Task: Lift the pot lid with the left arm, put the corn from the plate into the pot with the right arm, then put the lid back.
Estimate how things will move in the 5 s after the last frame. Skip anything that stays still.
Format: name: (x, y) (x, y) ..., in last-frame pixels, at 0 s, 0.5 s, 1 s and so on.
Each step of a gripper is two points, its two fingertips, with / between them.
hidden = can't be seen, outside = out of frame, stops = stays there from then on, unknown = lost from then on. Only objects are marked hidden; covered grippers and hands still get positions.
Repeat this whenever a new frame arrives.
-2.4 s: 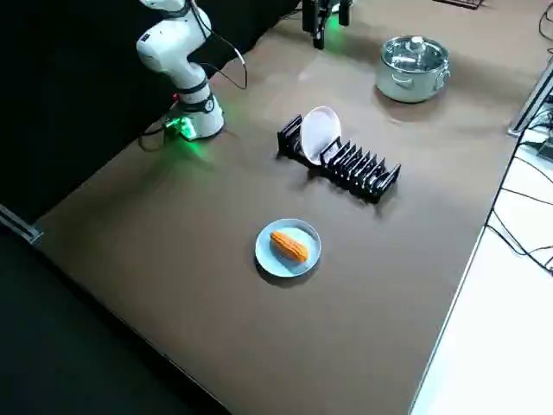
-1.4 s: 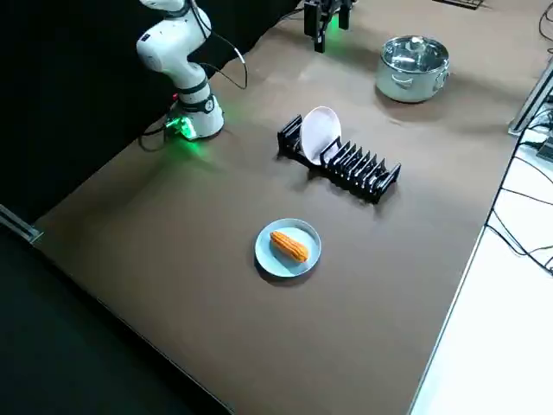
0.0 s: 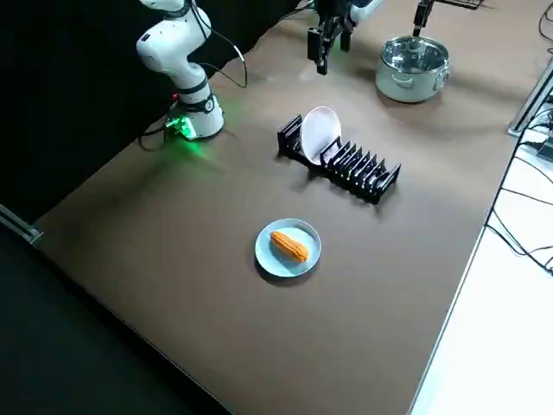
glass pot lid: (415, 54) (415, 54) (415, 54) (415, 54) (415, 54) (427, 34) (440, 15) (450, 0) hidden hidden hidden
left gripper: (322, 73)/(345, 50) (322, 74)/(344, 51) (321, 76)/(343, 53) (322, 75)/(344, 52) (323, 74)/(345, 51) (318, 111)/(338, 90) (312, 148)/(332, 128) (305, 186)/(323, 168) (289, 228)/(306, 212) (284, 247)/(295, 236) (289, 246)/(296, 239)
right gripper: (416, 36)/(423, 26) (416, 47)/(422, 36) (415, 49)/(421, 39) (414, 49)/(420, 39) (413, 48)/(418, 40) outside outside outside outside outside outside

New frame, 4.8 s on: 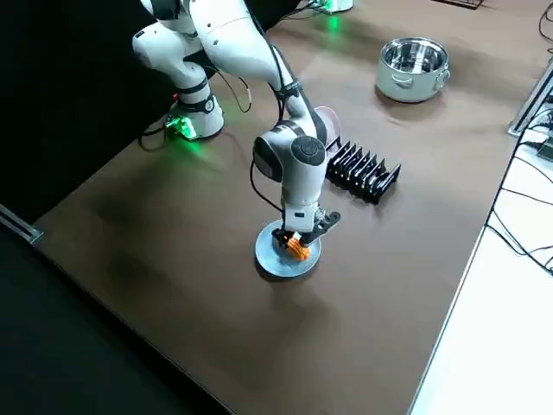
orange corn cob: (290, 246) (301, 239) (329, 193) (380, 92) (396, 64) (410, 39) (409, 51) (407, 64) stops
left gripper: (284, 249)/(291, 242) (295, 242)/(302, 235) (323, 197)/(330, 189) (374, 98)/(381, 89) (391, 70)/(396, 62) (407, 45)/(409, 37) (404, 56)/(408, 48) (402, 66)/(407, 59) (403, 68)/(409, 58) (406, 66)/(414, 51) (410, 63)/(419, 43)

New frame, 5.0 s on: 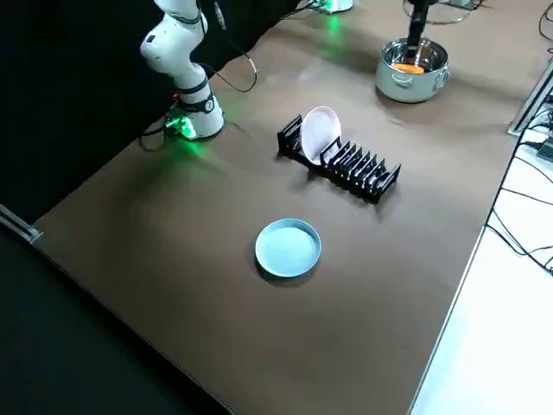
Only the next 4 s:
glass pot lid: (439, 5) (424, 39) (419, 47) (415, 52) stops
left gripper: (410, 63)/(419, 43) (372, 70)/(387, 47) (348, 68)/(362, 44) (325, 66)/(338, 41) (321, 65)/(335, 40) (319, 65)/(334, 40) (318, 63)/(335, 39) (317, 60)/(337, 36) (317, 59)/(338, 36)
right gripper: outside (421, 35)/(424, 28) (418, 40)/(421, 33) (415, 46)/(418, 39) (418, 44)/(422, 34) (422, 40)/(426, 28) outside outside outside

